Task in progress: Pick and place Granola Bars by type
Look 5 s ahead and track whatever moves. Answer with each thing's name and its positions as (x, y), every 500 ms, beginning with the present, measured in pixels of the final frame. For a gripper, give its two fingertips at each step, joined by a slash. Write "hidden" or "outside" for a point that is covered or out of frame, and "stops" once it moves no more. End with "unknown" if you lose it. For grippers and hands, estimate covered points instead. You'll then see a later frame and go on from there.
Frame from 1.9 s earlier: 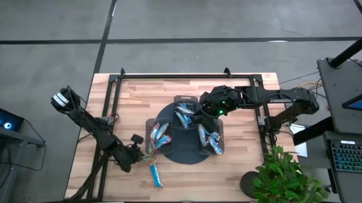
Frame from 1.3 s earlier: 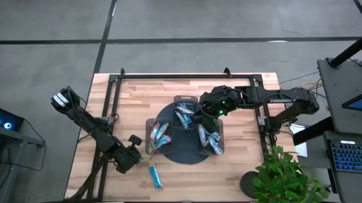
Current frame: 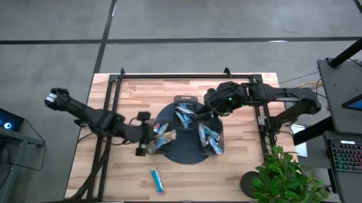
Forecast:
gold-wrapped granola bar: (166, 136) (185, 126) (206, 126) (212, 134) (212, 137) (209, 140) stops
robot's left gripper: (159, 136)/(158, 138) (179, 125)/(179, 127) (202, 129)/(202, 131) (207, 137)/(207, 139) (207, 135)/(207, 139) (203, 141)/(202, 144) (165, 150)/(165, 150) (150, 160)/(150, 160) (149, 163)/(143, 170) (160, 169)/(154, 176) (160, 178)/(153, 183)
robot's right gripper: (196, 119)/(196, 114) (211, 108)/(211, 108) (217, 103)/(217, 103) stops

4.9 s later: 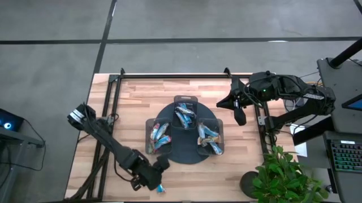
blue-wrapped granola bar: (157, 180) (157, 180) hidden hidden hidden hidden (196, 109) (200, 105) (204, 98) (207, 100) (208, 99)
robot's left gripper: (161, 176)/(154, 181) (160, 178)/(153, 182) (158, 177)/(154, 180) (155, 171)/(154, 172) (175, 146)/(175, 147) (191, 117)/(191, 118) (193, 112)/(193, 113) (199, 107)/(199, 108) (204, 101)/(204, 102) stops
robot's right gripper: (217, 106)/(217, 105) (217, 106)/(217, 105) (217, 106)/(217, 105) (217, 106)/(217, 105) (217, 110)/(217, 109) (212, 117)/(211, 112) (211, 113)/(208, 101) (209, 109)/(208, 95) (206, 107)/(205, 93) (202, 107)/(202, 97) (203, 103)/(203, 99)

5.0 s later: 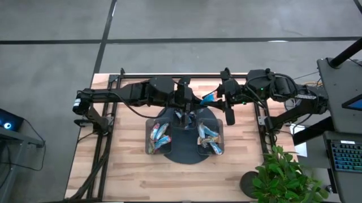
blue-wrapped granola bar: (208, 99) (208, 98) (214, 101) (219, 111) (214, 120) (209, 129) (206, 135) (204, 138) stops
robot's left gripper: (206, 102)/(206, 103) (204, 99)/(204, 102) (195, 94)/(195, 102) (176, 102)/(176, 109) (167, 102)/(167, 103) (153, 101)/(153, 101) (144, 101)/(144, 101) (142, 98)/(142, 98) (138, 90)/(138, 90) (141, 97)/(141, 97) (145, 106)/(145, 106)
robot's right gripper: (203, 103)/(203, 99) (203, 100)/(203, 98) (208, 103)/(207, 101) (215, 114)/(215, 112) (215, 126)/(215, 124) (209, 131)/(209, 129) (209, 135)/(210, 129) (208, 135)/(208, 129) (207, 122)/(207, 122) (225, 106)/(225, 106) (224, 111)/(224, 111)

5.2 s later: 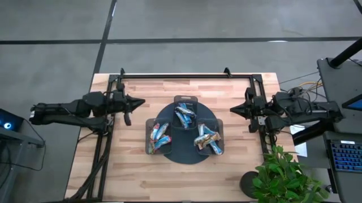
robot's left gripper: (145, 101)/(145, 101) (147, 101)/(147, 101) (150, 110)/(150, 110) (148, 113)/(148, 113) (148, 115)/(148, 115) (146, 116)/(146, 116) (145, 119)/(145, 119) stops
robot's right gripper: (229, 110)/(229, 110) (234, 112)/(234, 112) (231, 118)/(231, 118) (230, 120)/(230, 120) (230, 121)/(230, 121) (230, 121)/(230, 121) (229, 123)/(229, 123) stops

